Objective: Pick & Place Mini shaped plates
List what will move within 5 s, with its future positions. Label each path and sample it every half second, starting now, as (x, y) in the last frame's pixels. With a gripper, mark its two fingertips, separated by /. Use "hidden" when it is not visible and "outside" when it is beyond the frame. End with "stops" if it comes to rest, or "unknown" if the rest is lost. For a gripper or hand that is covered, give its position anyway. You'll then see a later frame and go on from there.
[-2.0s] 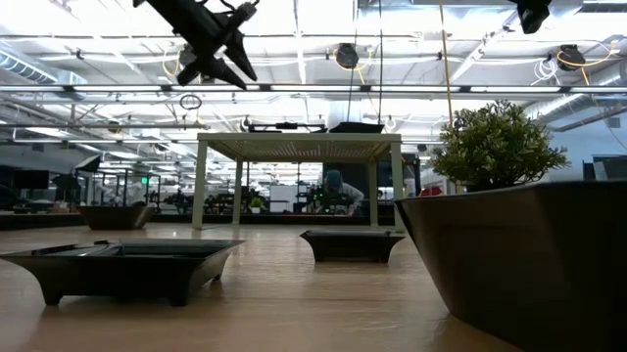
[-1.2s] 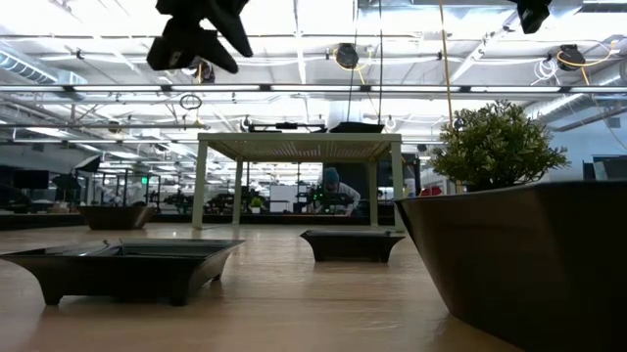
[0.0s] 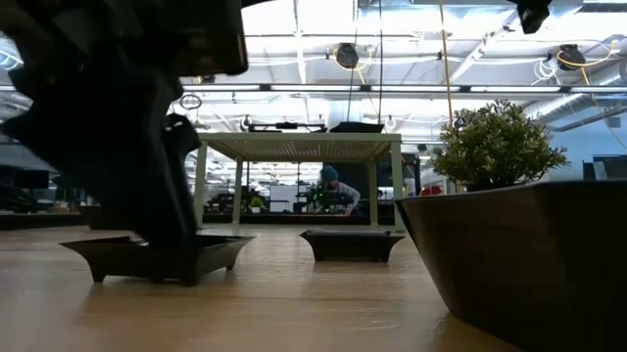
black square mini plate: (159, 258) (159, 258) (144, 260) (138, 260) (148, 258) (200, 183) (274, 59) (259, 92) (267, 112) (269, 123) (267, 126)
robot's left gripper: (194, 251)/(184, 251) (240, 224)/(235, 225) (219, 246)/(210, 244) (213, 240)/(201, 239) (199, 261)/(191, 262) (265, 147)/(265, 147) (268, 56)/(268, 56) (249, 89)/(251, 88) (259, 110)/(260, 109) (262, 122)/(264, 121) (257, 126)/(258, 125)

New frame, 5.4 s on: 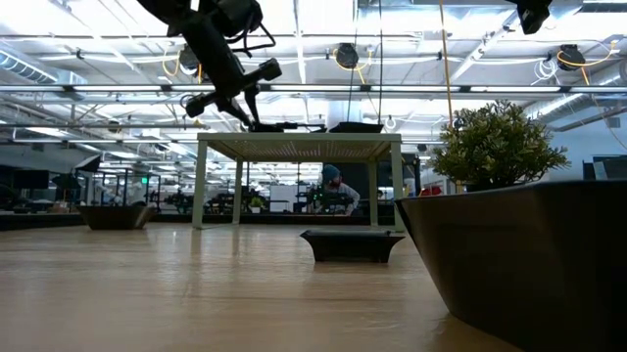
black square mini plate: hidden hidden hidden hidden hidden hidden hidden hidden (219, 38) (253, 80) (272, 108)
robot's left gripper: (255, 127)/(260, 124) (250, 113)/(263, 106) (218, 111)/(232, 99) (144, 91)/(152, 73) (1, 95)/outside outside outside outside (241, 50)/(241, 49) (259, 80)/(260, 80) (270, 110)/(271, 110)

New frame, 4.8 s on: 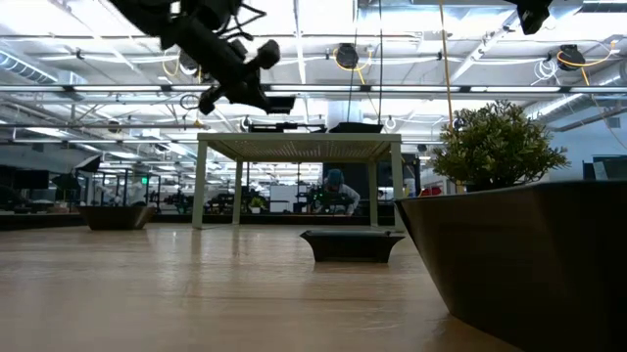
black square mini plate: (274, 105) (267, 113) (266, 117) (266, 116) (266, 117) (268, 122) (268, 125) stops
robot's left gripper: (271, 106)/(271, 106) (263, 113)/(263, 113) (258, 118)/(258, 118) (259, 117)/(260, 117) (259, 120)/(260, 120) (260, 123)/(261, 123) (259, 123)/(263, 121) (262, 103)/(275, 96) (228, 119)/(240, 112) (55, 86)/(57, 71) outside

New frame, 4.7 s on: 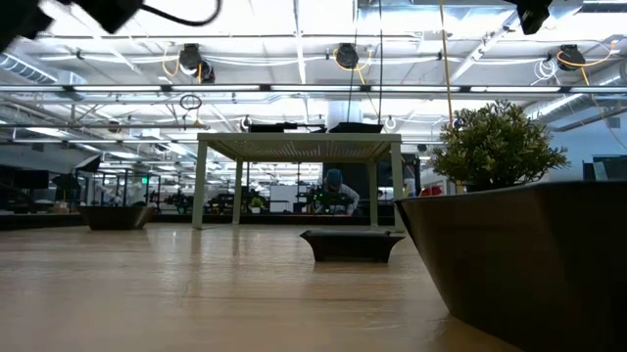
dark hexagonal mini plate: hidden hidden hidden hidden hidden hidden (4, 224) (47, 200) (182, 164) (305, 185) (330, 213)
robot's left gripper: outside outside outside outside outside outside outside outside (157, 178)/(156, 178) (296, 202)/(296, 202) (325, 210)/(325, 210)

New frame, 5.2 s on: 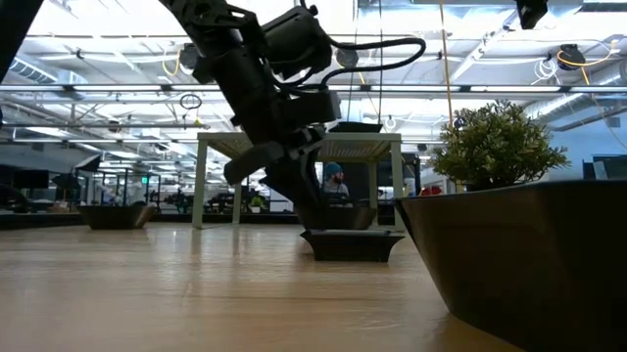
robot's left gripper: (323, 211)/(321, 213) (329, 130)/(328, 132) (305, 35)/(307, 27) (281, 7)/outside (278, 3)/outside outside outside outside stops
robot's right gripper: outside outside outside outside outside/(394, 0) outside/(362, 5) outside outside/(340, 11) (300, 64)/(302, 74) (313, 148)/(319, 160) (309, 181)/(319, 189)

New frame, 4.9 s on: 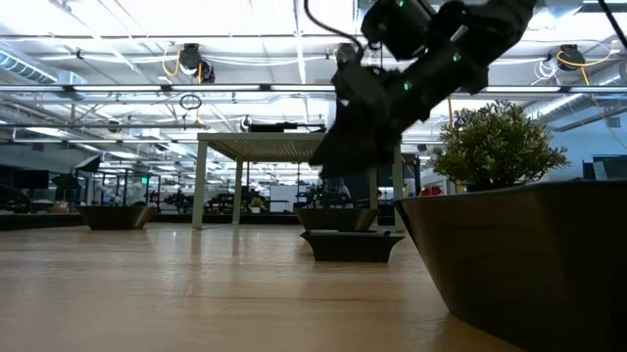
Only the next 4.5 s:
dark hexagonal mini plate: (335, 219) (335, 219) (326, 210) (321, 112) (330, 73) (341, 89) (349, 102) (355, 118) (356, 126) (356, 126)
robot's left gripper: outside outside outside outside outside outside outside outside outside (160, 106)/(160, 104)
robot's right gripper: (310, 168)/(321, 180) (310, 217)/(320, 220) (319, 226)/(320, 226) (313, 107)/(313, 107) (353, 68)/(353, 68) (338, 88)/(338, 88) (362, 111)/(362, 111) (363, 111)/(363, 111) (356, 94)/(356, 93) (380, 15)/(381, 16)

